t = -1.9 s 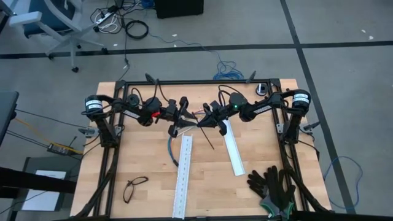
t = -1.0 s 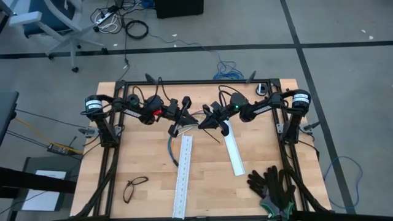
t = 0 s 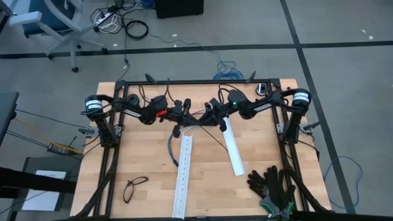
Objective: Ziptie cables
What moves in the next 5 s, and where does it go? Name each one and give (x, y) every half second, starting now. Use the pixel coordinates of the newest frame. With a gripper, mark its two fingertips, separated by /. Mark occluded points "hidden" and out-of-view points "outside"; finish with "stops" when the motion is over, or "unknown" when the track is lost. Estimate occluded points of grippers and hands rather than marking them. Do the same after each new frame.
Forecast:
black zip tie: (209, 133) (210, 133) (208, 132) (208, 130) (208, 130) (209, 129) (210, 129) (206, 131) (202, 133) (201, 133) (207, 131)
robot's left gripper: (200, 123)/(200, 123) (200, 121)/(200, 121) (196, 118)/(196, 118) (196, 117)/(196, 117) (197, 115)/(197, 115) (198, 115)/(198, 115) (199, 115)/(199, 115) (202, 118)/(202, 119) (202, 117)/(202, 123) (195, 114)/(194, 118) (175, 107)/(175, 112)
robot's right gripper: (199, 124)/(197, 122) (200, 121)/(199, 119) (200, 119)/(199, 117) (202, 118)/(203, 116) (198, 123)/(199, 120) (196, 120)/(198, 116) (199, 119)/(199, 118) (199, 118)/(199, 118) (198, 122)/(198, 122) (203, 119)/(203, 119) (207, 114)/(207, 114)

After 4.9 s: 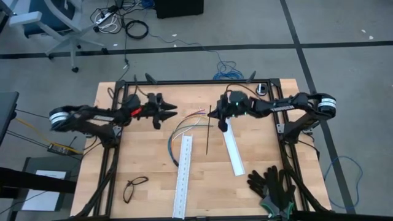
black zip tie: (208, 130) (204, 139) (200, 147) (201, 148) (202, 149) (202, 150) stops
robot's left gripper: (177, 107)/(177, 112) (177, 111)/(178, 116) (189, 119)/(188, 124) (202, 124)/(200, 129) (200, 124)/(197, 129) (201, 125)/(200, 128) (202, 126)/(200, 129) (202, 125)/(201, 128) (203, 127)/(201, 130) stops
robot's right gripper: (207, 115)/(207, 115) (200, 126)/(200, 126) (196, 134)/(196, 134) (197, 135)/(197, 135) (199, 138)/(199, 138) stops

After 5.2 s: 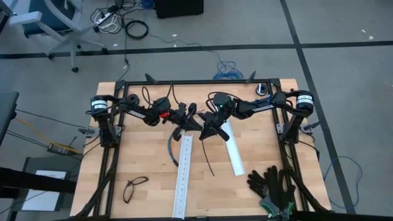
black zip tie: (204, 152) (198, 152) (196, 145) (194, 137) (193, 132) (194, 129) (193, 127) (189, 124) (187, 120) (189, 119) (190, 119)
robot's left gripper: (202, 128)/(202, 128) (203, 128)/(203, 128) (202, 122)/(202, 122) (197, 113)/(197, 113) (179, 113)/(179, 113) (181, 113)/(181, 113) (181, 109)/(181, 109) (179, 103)/(179, 103) stops
robot's right gripper: (200, 140)/(200, 140) (199, 137)/(198, 135) (203, 132)/(202, 130) (211, 132)/(210, 130) (220, 130)/(221, 127) (209, 131)/(209, 127) (201, 124)/(200, 122) (194, 129)/(193, 128) (189, 132)/(188, 131) (191, 120)/(189, 120) (192, 117)/(190, 117)

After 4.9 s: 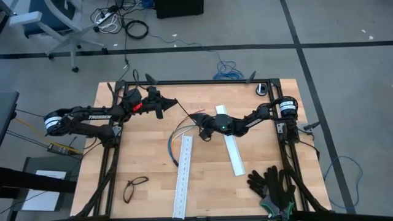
black zip tie: (190, 118) (187, 122) (187, 123) (187, 123) (184, 125) (182, 124) (182, 122) stops
robot's left gripper: (177, 101)/(177, 101) (177, 101)/(177, 101) (177, 101)/(177, 101) (177, 100)/(177, 100) (178, 104)/(178, 104) (182, 114)/(182, 114) (181, 110)/(181, 110) stops
robot's right gripper: (191, 116)/(189, 115) (190, 123)/(189, 123) (188, 127)/(187, 127) (189, 132)/(188, 132) (184, 128)/(184, 128) (179, 131)/(179, 131) (178, 132)/(178, 132) (181, 128)/(181, 128) stops

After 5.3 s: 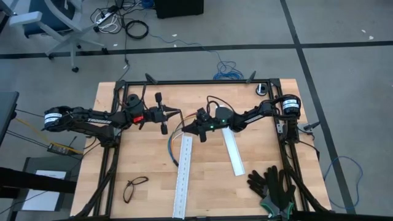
robot's left gripper: (181, 110)/(181, 110) (180, 110)/(180, 110) (181, 112)/(181, 112) (181, 116)/(181, 116) (180, 117)/(180, 117) (180, 116)/(180, 116) (181, 130)/(181, 130) (182, 124)/(182, 124) (185, 120)/(185, 125) (186, 121)/(186, 125) (191, 124)/(190, 128)
robot's right gripper: (182, 130)/(182, 130) (182, 129)/(182, 129) (182, 125)/(182, 125) (182, 118)/(182, 118) (180, 118)/(180, 118) (182, 119)/(182, 119) (193, 130)/(193, 130) (188, 134)/(188, 134) (189, 126)/(189, 126) stops

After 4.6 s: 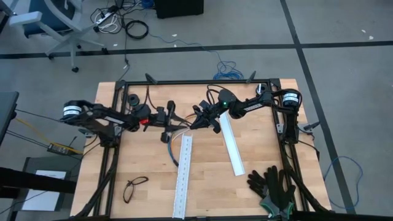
black zip tie: (187, 124) (187, 125) (188, 125) (189, 126) (190, 128) (192, 133) (192, 134) stops
robot's left gripper: (188, 122)/(187, 126) (190, 123)/(189, 127) (189, 124)/(189, 125) (189, 124)/(189, 124) (189, 124)/(189, 124) (189, 125)/(189, 125) (183, 120)/(183, 120) (184, 125)/(184, 125) (184, 130)/(184, 130) stops
robot's right gripper: (191, 128)/(191, 128) (191, 128)/(191, 128) (191, 128)/(191, 128) (191, 126)/(191, 126) (193, 126)/(191, 124) (194, 125)/(193, 124) (219, 122)/(219, 122) (202, 136)/(202, 134) (197, 135)/(197, 131) (197, 137)/(196, 133) (196, 138)/(196, 136)

